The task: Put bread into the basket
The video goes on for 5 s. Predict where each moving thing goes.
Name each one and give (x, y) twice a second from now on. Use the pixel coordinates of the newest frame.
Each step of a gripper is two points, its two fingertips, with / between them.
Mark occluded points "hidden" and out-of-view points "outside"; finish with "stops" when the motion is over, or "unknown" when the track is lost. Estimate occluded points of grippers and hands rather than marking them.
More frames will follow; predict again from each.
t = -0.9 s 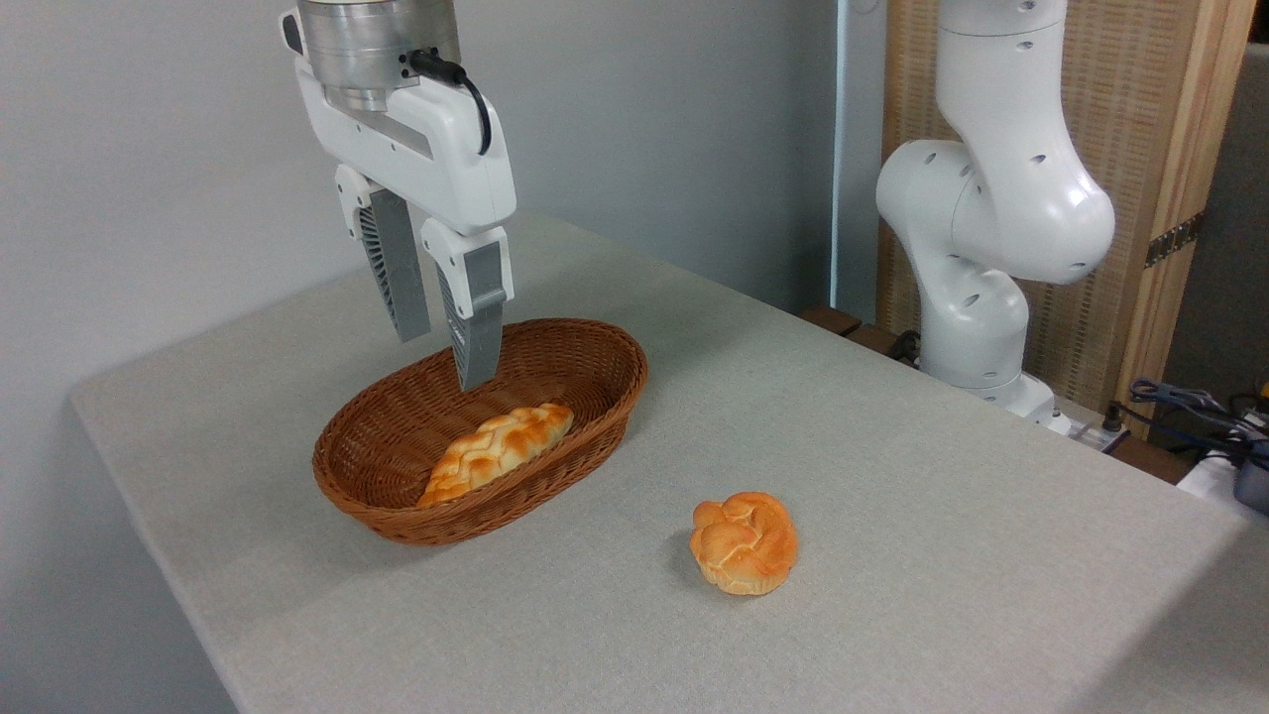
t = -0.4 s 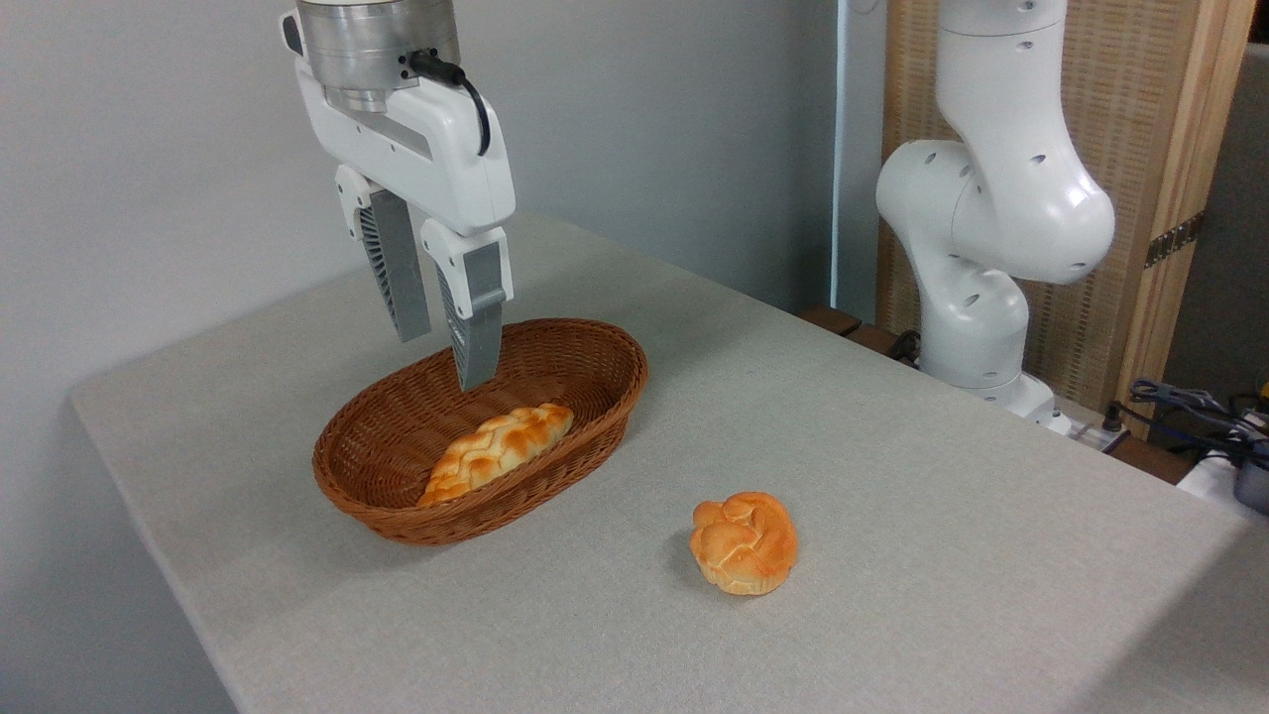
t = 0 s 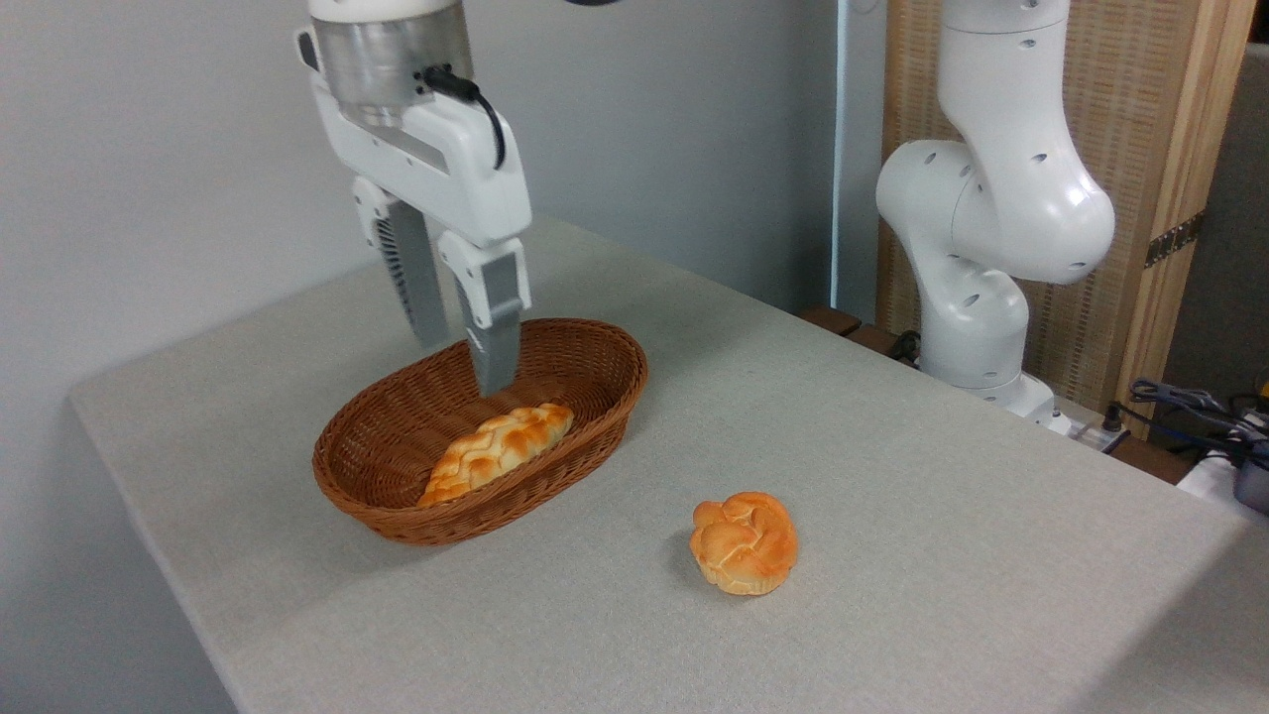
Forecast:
round knotted bread roll: (744, 543) (744, 543) (744, 543) (744, 543) (746, 543) (743, 542) (730, 534) (594, 390) (494, 342) (458, 371) (433, 409)
white gripper with grey fingers: (496, 393)/(434, 345) (611, 476)/(567, 416) (720, 553)/(712, 482) (736, 582)/(728, 509) (739, 584)/(732, 518) (736, 576)/(732, 526) (726, 559)/(722, 518) (597, 411)/(580, 376) (504, 360)/(477, 331) (470, 388)/(441, 361) (468, 398)/(419, 356)

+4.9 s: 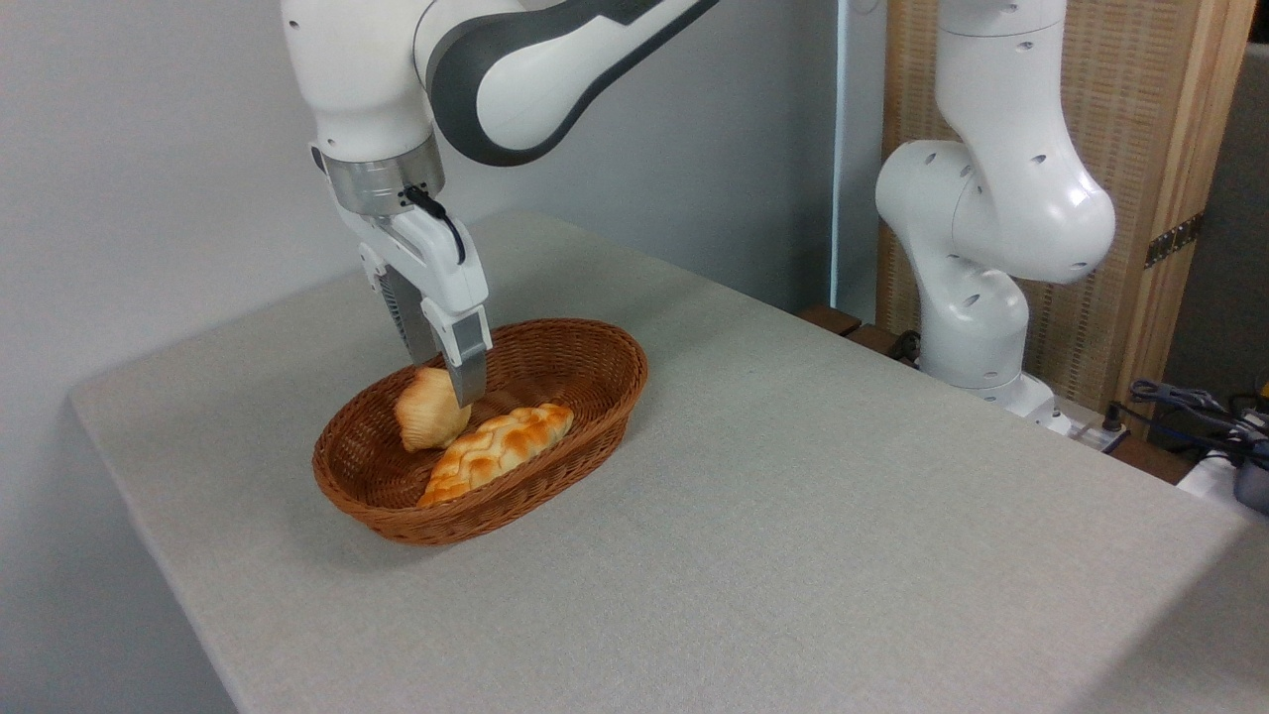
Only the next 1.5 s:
white gripper with grey fingers: (472, 403)/(424, 361) (452, 381)/(400, 338) (513, 367)/(437, 325) (526, 359)/(448, 317)

